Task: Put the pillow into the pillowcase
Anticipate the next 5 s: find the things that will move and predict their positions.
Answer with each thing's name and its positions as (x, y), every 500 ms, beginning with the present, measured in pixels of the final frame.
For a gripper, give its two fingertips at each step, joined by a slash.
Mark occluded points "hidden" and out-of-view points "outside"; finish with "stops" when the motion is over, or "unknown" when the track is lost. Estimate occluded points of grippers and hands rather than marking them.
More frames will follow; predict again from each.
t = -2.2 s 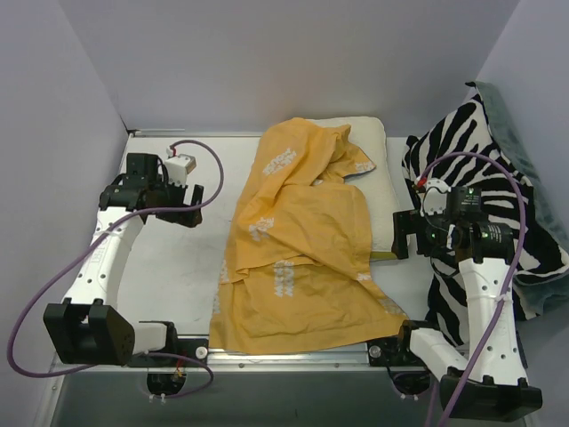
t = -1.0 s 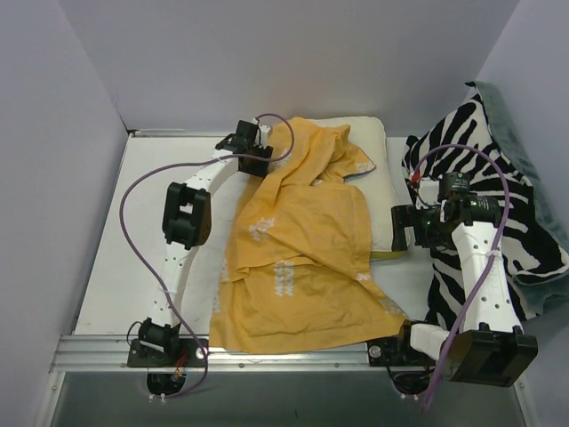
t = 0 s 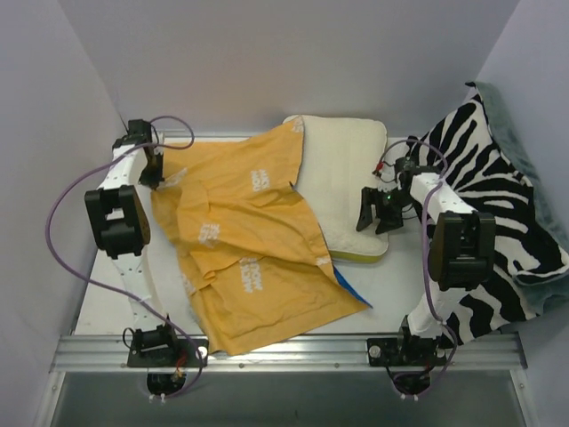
cream pillow with yellow edge: (337, 187) (335, 185) (335, 185) (341, 186) (347, 186) (352, 187) stops
orange printed pillowcase: (251, 242) (224, 245) (221, 245) (217, 245) (214, 245) (211, 244) (208, 238) (204, 232) (196, 228) (197, 226) (197, 238)
robot's left gripper: (156, 189)/(156, 189) (122, 206)/(124, 206) (196, 169)/(213, 182) (237, 177)/(244, 183) (188, 167)/(188, 167) (206, 167)/(224, 180) (244, 186)/(250, 193) (205, 161)/(205, 161) (166, 154)/(191, 163) (111, 222)/(133, 233) (115, 259)/(127, 267)
robot's right gripper: (359, 229)/(377, 232) (365, 227)/(386, 229) (350, 224)/(376, 220) (349, 236)/(371, 232) (370, 232)/(392, 232) (377, 230)/(401, 230) (369, 221)/(399, 217) (363, 227)/(393, 221) (350, 233)/(378, 225) (346, 237)/(373, 227) (358, 221)/(388, 214)

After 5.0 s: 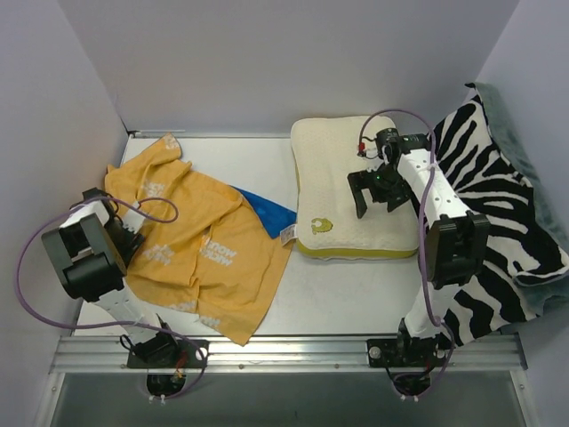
cream pillow with yellow edge: (352, 187) (352, 187) (351, 187) (344, 218) (336, 249) (332, 258) (331, 259) (330, 259) (329, 261) (328, 244) (328, 227)
orange printed pillowcase: (197, 238) (196, 239) (196, 239) (196, 239) (196, 239) (196, 239) (196, 239) (195, 239) (193, 237) (193, 231) (192, 224)
robot's left gripper: (112, 260)/(127, 269) (104, 236)/(131, 241) (102, 229)/(130, 232) (110, 221)/(137, 222) (115, 215)/(141, 214) (167, 197)/(186, 207) (229, 178)/(235, 197) (238, 195)/(238, 200) (247, 163)/(247, 163) (234, 163)/(247, 177) (191, 164)/(212, 177)
robot's right gripper: (358, 216)/(388, 210) (335, 168)/(365, 171) (342, 177)/(345, 178) (338, 162)/(340, 161) (333, 227)/(333, 224) (328, 256)/(334, 233) (328, 257)/(335, 232) (334, 247)/(334, 244) (336, 251)/(337, 249) (336, 236)/(338, 235) (333, 225)/(335, 223)

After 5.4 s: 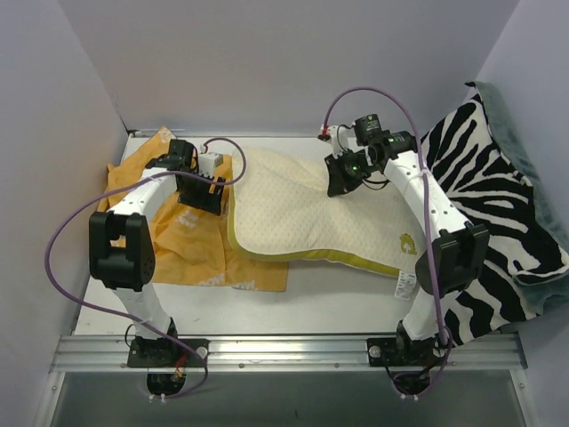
cream pillow with yellow edge: (327, 215) (330, 236) (329, 242) (329, 242) (329, 242) (330, 244) (320, 260) (307, 244) (312, 220) (309, 211) (307, 206)
orange printed pillowcase: (192, 219) (193, 226) (192, 230) (192, 230) (192, 230) (194, 231) (191, 229) (192, 231) (194, 227) (193, 221) (194, 210)
robot's left gripper: (201, 207)/(220, 213) (185, 206)/(207, 210) (205, 208)/(224, 215) (211, 209)/(220, 212) (217, 209)/(217, 209) (215, 196)/(215, 196) (211, 180)/(211, 180) (212, 185)/(212, 185) (214, 198)/(214, 198) (220, 198)/(220, 198) (232, 204)/(232, 204)
robot's right gripper: (329, 195)/(331, 193) (328, 233)/(330, 232) (324, 238)/(338, 230) (296, 222)/(316, 203) (284, 235)/(290, 227) (287, 232)/(288, 230) (281, 254)/(282, 251) (263, 223)/(264, 220) (269, 203)/(271, 200) (266, 196)/(269, 195) (270, 186)/(273, 185)

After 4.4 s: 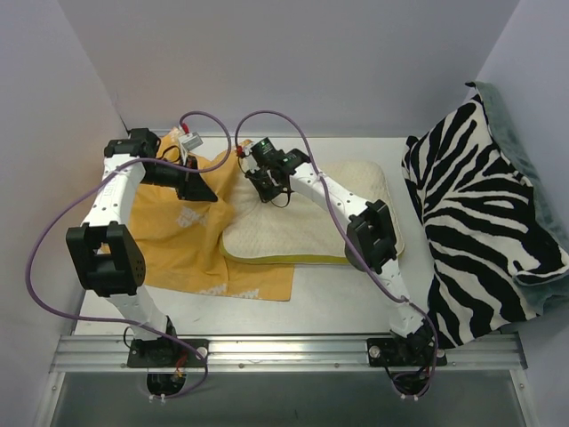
cream pillow with yellow edge: (309, 213) (307, 206) (307, 206) (308, 206) (308, 206) (308, 206) (295, 241) (302, 244) (301, 246) (291, 261) (282, 261)
orange printed pillowcase: (193, 223) (194, 211) (194, 209) (193, 207) (192, 206) (192, 205) (181, 240) (180, 241) (177, 242) (175, 246) (177, 239)
robot's left gripper: (218, 198)/(218, 198) (229, 201)/(229, 201) (218, 201)/(219, 202) (204, 219)/(218, 228) (222, 227)/(222, 227) (240, 223)/(240, 223) (227, 220)/(234, 227) (212, 166)/(229, 174) (235, 177)/(240, 179) (257, 178)/(257, 178) (280, 163)/(283, 163)
robot's right gripper: (264, 200)/(267, 198) (270, 186)/(273, 186) (269, 189)/(272, 188) (271, 185)/(274, 185) (271, 186)/(274, 185) (268, 187)/(271, 187) (244, 231)/(252, 232) (277, 190)/(299, 187) (284, 209)/(291, 206) (269, 220)/(271, 218) (271, 211)/(273, 210)

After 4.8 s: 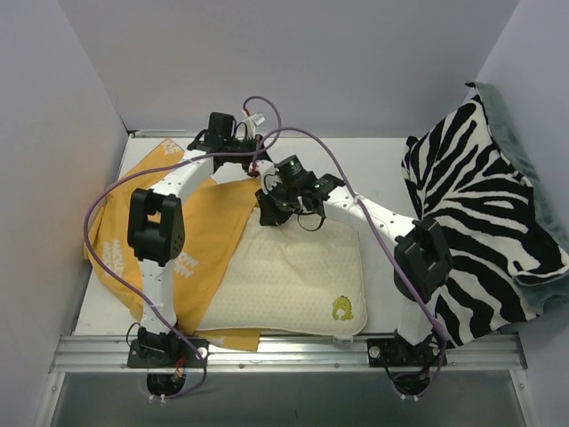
cream pillow with yellow edge: (277, 270) (288, 251) (298, 232) (296, 222) (293, 221) (296, 227) (291, 237) (280, 248) (282, 245) (282, 245) (278, 253)
orange printed pillowcase: (172, 246) (183, 231) (193, 217) (192, 210) (188, 206) (187, 206) (184, 210) (179, 219) (183, 228) (183, 228) (198, 238)
robot's left gripper: (279, 171)/(279, 171) (249, 145)/(263, 143) (146, 172)/(173, 189) (166, 212)/(190, 233) (204, 272)/(203, 304) (240, 272)/(229, 299) (265, 283)/(265, 283) (283, 297)/(279, 305) (233, 211)/(249, 238) (230, 220)/(240, 232) (294, 233)/(294, 233)
robot's right gripper: (261, 223)/(263, 221) (290, 188)/(300, 184) (278, 248)/(295, 220) (283, 278)/(295, 249) (280, 251)/(282, 248) (278, 262)/(280, 259) (272, 262)/(273, 259) (253, 271)/(255, 270) (273, 233)/(289, 226) (310, 228)/(331, 227) (308, 235)/(310, 236)

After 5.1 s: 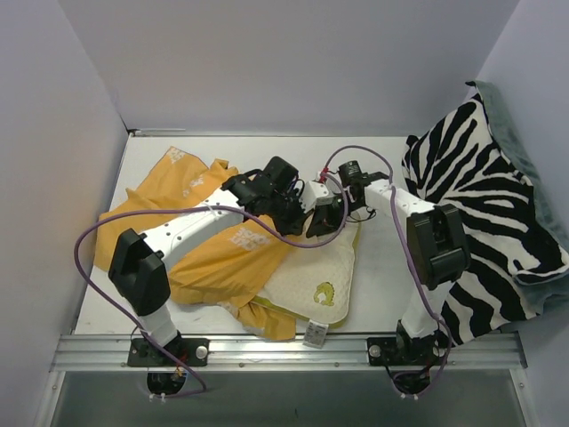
cream pillow with yellow edge: (277, 255) (276, 260) (276, 265) (276, 271) (269, 269) (263, 254) (269, 231) (269, 228) stops
orange printed pillowcase: (202, 240) (195, 247) (190, 252) (189, 252) (191, 246) (199, 227) (211, 200) (213, 201) (210, 199) (208, 197) (202, 203)
robot's left gripper: (302, 234)/(302, 234) (264, 205)/(278, 225) (266, 174)/(285, 188) (264, 191)/(280, 202) (284, 205)/(284, 205) (327, 201)/(327, 201) (282, 166)/(300, 172) (169, 191)/(191, 206) (180, 257)/(190, 283) (231, 273)/(223, 302) (280, 283)/(280, 283)
robot's right gripper: (307, 236)/(308, 237) (309, 233)/(326, 234) (311, 222)/(336, 223) (335, 234)/(361, 239) (334, 260)/(337, 261) (315, 229)/(317, 230) (326, 201)/(350, 203) (267, 275)/(284, 247) (274, 259)/(276, 257) (268, 256)/(271, 254) (260, 239)/(262, 237)

